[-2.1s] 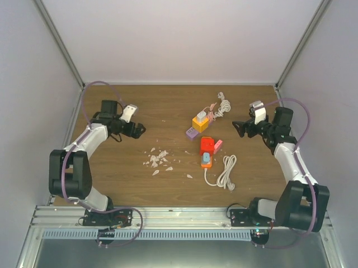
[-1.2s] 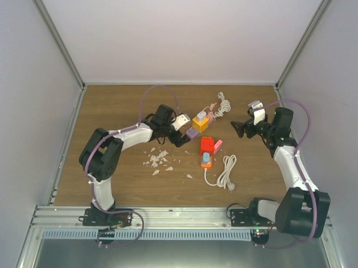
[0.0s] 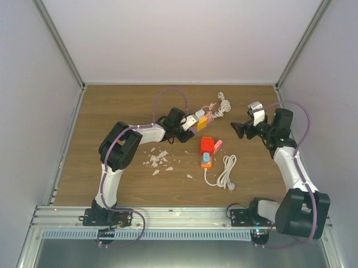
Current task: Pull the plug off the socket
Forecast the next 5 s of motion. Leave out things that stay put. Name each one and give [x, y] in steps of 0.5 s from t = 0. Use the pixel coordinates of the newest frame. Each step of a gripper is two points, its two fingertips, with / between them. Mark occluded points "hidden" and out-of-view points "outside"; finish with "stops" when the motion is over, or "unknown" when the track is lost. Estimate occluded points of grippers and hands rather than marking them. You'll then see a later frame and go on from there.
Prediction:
purple power strip: [200, 125] [189, 129] [177, 142] [167, 155] [162, 164] stops
yellow cube adapter: [199, 123] [189, 125] [177, 139] [167, 151] [162, 161] stops
white charger with pink cable: [200, 114] [188, 116] [177, 131] [166, 143] [161, 154] stops
small pink plug: [209, 117] [198, 120] [188, 136] [178, 150] [174, 161] stops
robot's left gripper: [187, 128]/[193, 135] [176, 129]/[181, 136] [164, 142]/[167, 150] [152, 154]/[153, 164] [149, 157]/[150, 172] [146, 145]/[148, 166] [149, 140]/[152, 160] [150, 140]/[153, 155] [158, 144]/[160, 157] [160, 148]/[162, 158] [161, 151]/[162, 157]
robot's right gripper: [231, 124]/[247, 113] [230, 126]/[245, 114] [225, 128]/[238, 115] [213, 134]/[223, 117] [197, 142]/[202, 122] [188, 128]/[193, 109] [173, 141]/[174, 124] [170, 155]/[168, 139] [169, 160]/[167, 145] [166, 161]/[164, 147] [164, 162]/[162, 146]

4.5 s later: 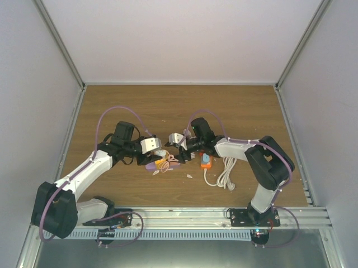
white charger with pink cable: [161, 154] [161, 154] [161, 154] [161, 154] [161, 154] [160, 153] [160, 151] [158, 148] [145, 136] [129, 122] [122, 117]
robot's left gripper: [159, 147]/[162, 158] [161, 151]/[162, 157] [161, 151]/[162, 157] [161, 151]/[162, 157] [161, 151]/[162, 157] [160, 151]/[161, 157] [159, 150]/[160, 156] [161, 146]/[162, 152] [147, 140]/[148, 146] [127, 119]/[130, 122] [120, 114]/[123, 115]

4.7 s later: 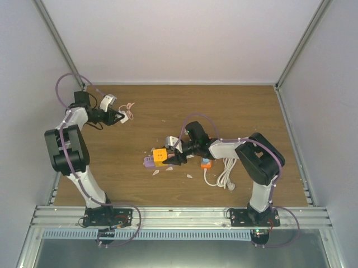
robot's left gripper: [121, 114]/[124, 116] [120, 113]/[123, 114] [116, 110]/[121, 110] [108, 110]/[118, 112] [111, 109]/[122, 115] [133, 120]/[141, 132] [149, 139]/[152, 156] [157, 146]/[159, 164] [159, 147]/[160, 160] [159, 146]/[160, 158] [156, 148]/[158, 160]
robot's right gripper: [164, 162]/[163, 150] [164, 162]/[163, 150] [164, 162]/[163, 150] [163, 160]/[163, 148] [163, 161]/[163, 146] [167, 158]/[165, 142] [171, 160]/[170, 146] [171, 158]/[170, 150] [171, 158]/[170, 152] stops

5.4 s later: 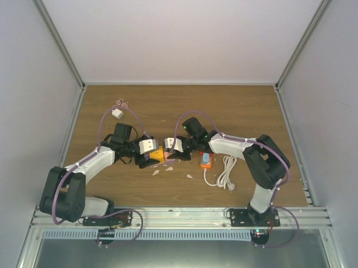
yellow cube adapter: [157, 155] [157, 155] [157, 155] [157, 155] [156, 156] [155, 156] [154, 153] [147, 138] [140, 119] [141, 113] [142, 109]
robot's left gripper: [156, 145]/[159, 162] [157, 150]/[159, 161] [157, 150]/[159, 161] [157, 150]/[159, 161] [157, 151]/[159, 162] [155, 151]/[157, 164] [153, 148]/[155, 158] [149, 142]/[151, 154] [138, 115]/[143, 123] [139, 110]/[144, 115] [140, 107]/[145, 110]

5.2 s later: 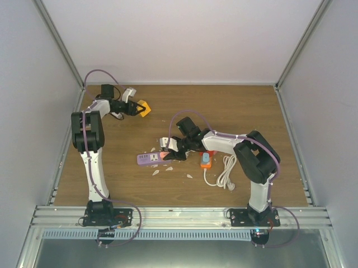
robot's left gripper: [140, 106]/[145, 109] [136, 105]/[145, 108] [130, 92]/[141, 99] [131, 116]/[139, 130] [143, 148]/[146, 165] [149, 151]/[151, 165] stops

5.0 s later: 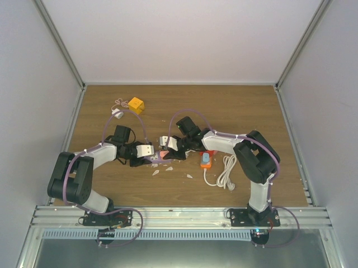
small pink plug: [165, 154] [165, 155] [164, 154] [164, 153] [167, 146] [174, 134] [176, 119] [175, 111] stops
robot's left gripper: [150, 153]/[151, 162] [150, 153]/[151, 162] [150, 153]/[151, 163] [150, 153]/[151, 163] [151, 153]/[152, 162] [150, 149]/[152, 164] [148, 119]/[156, 137] [150, 107]/[161, 125] [166, 104]/[175, 120] [170, 109]/[175, 118] [170, 110]/[176, 119]
robot's right gripper: [164, 158]/[163, 153] [164, 159]/[163, 153] [163, 158]/[163, 152] [164, 157]/[163, 152] [164, 154]/[164, 149] [171, 139]/[171, 134] [176, 119]/[178, 114] [175, 109]/[177, 107] [173, 110]/[175, 109] [172, 112]/[174, 111] [170, 113]/[172, 112]

